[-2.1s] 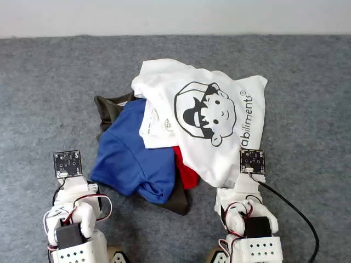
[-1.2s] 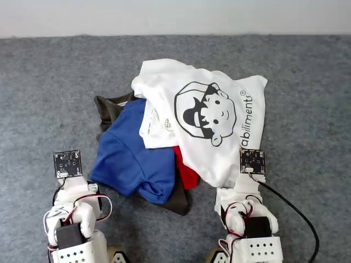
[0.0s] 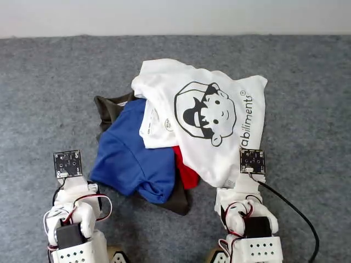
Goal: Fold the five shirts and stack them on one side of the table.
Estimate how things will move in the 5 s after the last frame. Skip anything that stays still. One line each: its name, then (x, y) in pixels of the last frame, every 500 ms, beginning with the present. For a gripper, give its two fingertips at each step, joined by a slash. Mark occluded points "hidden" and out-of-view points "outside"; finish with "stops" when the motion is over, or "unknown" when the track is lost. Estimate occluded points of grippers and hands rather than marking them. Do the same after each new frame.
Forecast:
blue shirt: (137, 152) (137, 152) (137, 152) (137, 152) (137, 152) (137, 151) (106, 130) (37, 119) (10, 137) (16, 161) (14, 165)
dark olive shirt: (140, 151) (140, 151) (140, 151) (140, 151) (140, 151) (139, 149) (112, 141) (55, 147) (30, 161) (32, 172) (30, 175)
left gripper: (81, 189)/(87, 188) (76, 177)/(83, 176) (85, 157)/(94, 158) (117, 155)/(129, 162) (141, 167)/(155, 180) (146, 169)/(155, 178) (91, 144)/(97, 146) outside outside (17, 145)/(42, 135) (99, 122)/(135, 123)

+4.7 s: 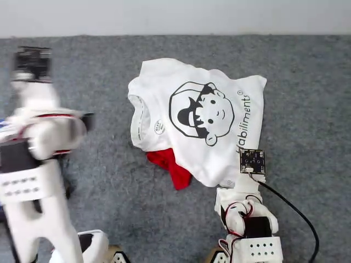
white shirt with cartoon print: (199, 118) (199, 118) (199, 119) (198, 119) (197, 120) (195, 120) (194, 121) (194, 121) (191, 122) (139, 127) (88, 132)
red shirt: (183, 134) (183, 134) (183, 134) (183, 134) (183, 134) (182, 134) (182, 134) (182, 134) (178, 130) (177, 129) (176, 127)
left gripper: (50, 122)/(92, 117) (132, 122)/(163, 128) (152, 127)/(178, 136) (153, 124)/(168, 130) (151, 119)/(159, 123) (140, 108)/(151, 112) (129, 98)/(144, 102) (134, 130)/(157, 139) (139, 128)/(145, 131) outside outside

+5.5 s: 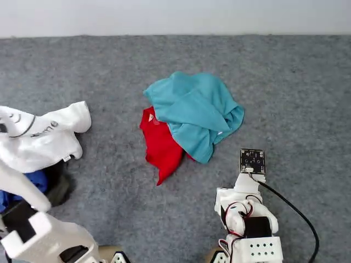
teal shirt: (196, 112) (196, 112) (196, 112) (194, 111) (173, 103) (92, 97) (26, 131) (29, 131) (28, 132) (28, 140) (29, 141)
left gripper: outside outside (170, 102)/(198, 111) (168, 102)/(179, 107) (135, 64)/(141, 66) (30, 36)/(37, 33) outside outside (0, 167)/(20, 148) (18, 190)/(41, 179) (26, 194)/(52, 180)
right gripper: (237, 188)/(242, 188) (237, 188)/(242, 188) (237, 188)/(242, 188) (237, 188)/(242, 188) (237, 188)/(242, 188) (237, 188)/(242, 188) (237, 188)/(242, 188) (237, 188)/(242, 188) (237, 188)/(242, 188) (237, 188)/(242, 188) (235, 176)/(241, 175)

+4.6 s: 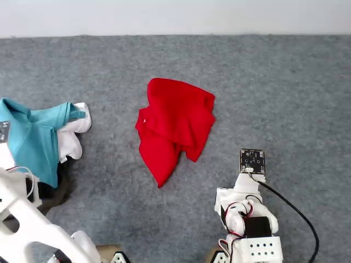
red shirt: (174, 126) (174, 126) (174, 126) (174, 126) (174, 126) (175, 126) (175, 127) (175, 127) (177, 127) (191, 130) (221, 131)
left gripper: (23, 196)/(47, 186) (26, 193)/(53, 178) (27, 192)/(56, 175) (27, 192)/(56, 175) (27, 192)/(56, 175) (27, 192)/(56, 175) (27, 192)/(56, 175) (27, 192)/(56, 175) (27, 192)/(56, 175) (33, 189)/(63, 175) (52, 176)/(88, 172)
right gripper: (237, 188)/(242, 188) (234, 173)/(240, 172) (222, 155)/(230, 151) (207, 127)/(222, 120) (203, 108)/(216, 102) (213, 110)/(227, 104) (224, 112)/(238, 107) (207, 120)/(222, 113) (205, 124)/(211, 121) (238, 124)/(243, 121) (279, 116)/(285, 115)

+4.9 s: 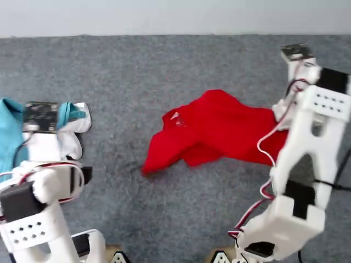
red shirt: (219, 133) (226, 123) (232, 113) (239, 103) (213, 92) (179, 115) (180, 121) (190, 117) stops
left gripper: (54, 176)/(90, 173) (43, 173)/(79, 169) (33, 170)/(67, 166) (23, 167)/(55, 162) (28, 175)/(56, 169) (32, 178)/(57, 173) stops
right gripper: (281, 122)/(286, 121) (274, 93)/(280, 91) (267, 64)/(273, 62) (261, 36)/(267, 33) (233, 5)/(240, 4) (188, 44)/(194, 41) (213, 59)/(218, 54) (242, 62)/(250, 57) (245, 86)/(259, 77) (224, 112)/(239, 103) (199, 140)/(212, 129)

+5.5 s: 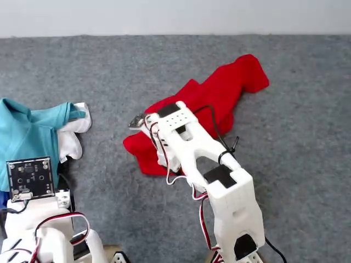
red shirt: (192, 118) (193, 119) (198, 116) (211, 115) (224, 121) (228, 122) (226, 134) (235, 135) (235, 135) (235, 132) (236, 130)
left gripper: (35, 178)/(59, 174) (35, 178)/(59, 174) (33, 175)/(57, 170) (51, 162)/(79, 159) (115, 141)/(142, 151) (151, 127)/(172, 141) (158, 119)/(178, 131) (201, 153)/(216, 165) (222, 177)/(231, 191) (226, 167)/(233, 176) (230, 156)/(235, 161)
right gripper: (173, 167)/(184, 156) (180, 159)/(185, 154) (203, 134)/(208, 130) (259, 116)/(265, 113) (300, 116)/(307, 114) (299, 80)/(306, 78) (291, 85)/(297, 82) (308, 121)/(314, 118) stops

